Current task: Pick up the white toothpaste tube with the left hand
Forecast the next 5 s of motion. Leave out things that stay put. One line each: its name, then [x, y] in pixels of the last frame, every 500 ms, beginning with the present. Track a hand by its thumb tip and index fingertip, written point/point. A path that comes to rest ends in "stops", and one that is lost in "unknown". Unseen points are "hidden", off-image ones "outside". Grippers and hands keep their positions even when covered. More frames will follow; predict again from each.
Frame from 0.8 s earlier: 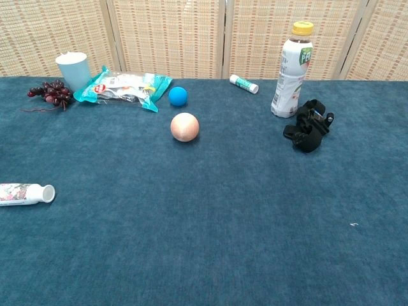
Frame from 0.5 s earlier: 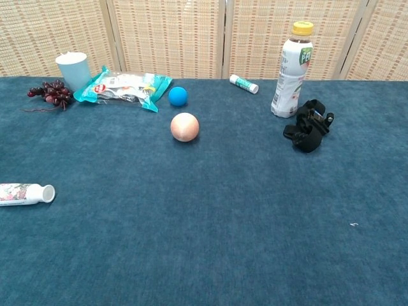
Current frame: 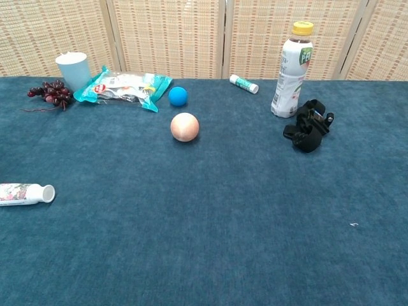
white floral toothpaste tube: [13, 194] [13, 194] [13, 194] [13, 195] [12, 196] [15, 191] [19, 165] [33, 133] [62, 113] [73, 108] [83, 105]
left robot hand: outside [0, 185]/[13, 152] [0, 197]/[17, 168] [0, 208]/[20, 182] [1, 208]/[18, 187] [8, 201]/[17, 184] [15, 174]/[20, 157] [31, 142]/[38, 123] [62, 121]/[69, 101] [74, 116]/[81, 96] [85, 112]/[91, 91]
right robot hand: outside outside outside outside outside outside outside outside [269, 84]/[226, 37] [227, 86]/[194, 47] [192, 94]/[166, 60]

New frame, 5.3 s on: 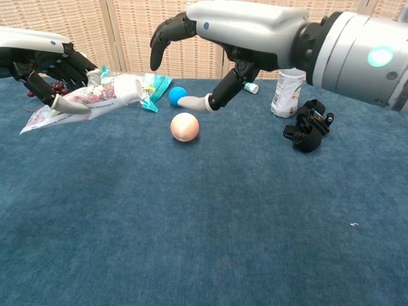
white floral toothpaste tube: [85, 103] [96, 101] [95, 102] [90, 103] [84, 99] [80, 97] [77, 91] [77, 89] [74, 96] [69, 126] [71, 149]
left robot hand: [90, 110]/[95, 89] [99, 110]/[105, 89] [100, 110]/[105, 89] [97, 108]/[101, 88] [95, 104]/[97, 86] [92, 103]/[95, 85] [91, 99]/[93, 80] [92, 96]/[95, 77] [89, 103]/[92, 85] [83, 132]/[86, 115] [80, 153]/[84, 138]
right robot hand: [178, 102]/[154, 69] [162, 106]/[141, 75] [159, 116]/[139, 86] [164, 120]/[144, 92] [167, 124]/[147, 96] [171, 127]/[153, 100] [172, 129]/[157, 105] [171, 130]/[156, 104] [184, 115]/[166, 90] [253, 64]/[230, 35] [323, 59]/[296, 28]

